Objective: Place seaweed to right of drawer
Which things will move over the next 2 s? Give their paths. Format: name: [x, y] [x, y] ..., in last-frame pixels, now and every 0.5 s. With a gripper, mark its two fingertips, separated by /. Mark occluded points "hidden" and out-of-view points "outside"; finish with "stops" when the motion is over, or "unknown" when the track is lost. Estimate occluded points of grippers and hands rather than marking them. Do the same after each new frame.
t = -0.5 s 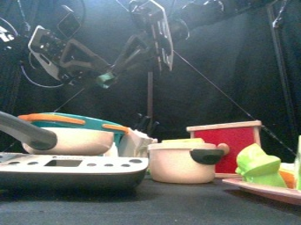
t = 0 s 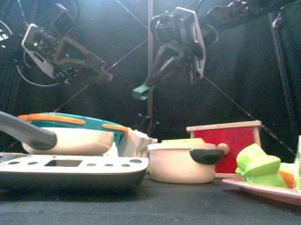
right gripper: [140, 98]/[135, 94] [195, 120]/[190, 117] [249, 143]/[245, 141] [293, 162]/[287, 161] [299, 167]/[283, 165]

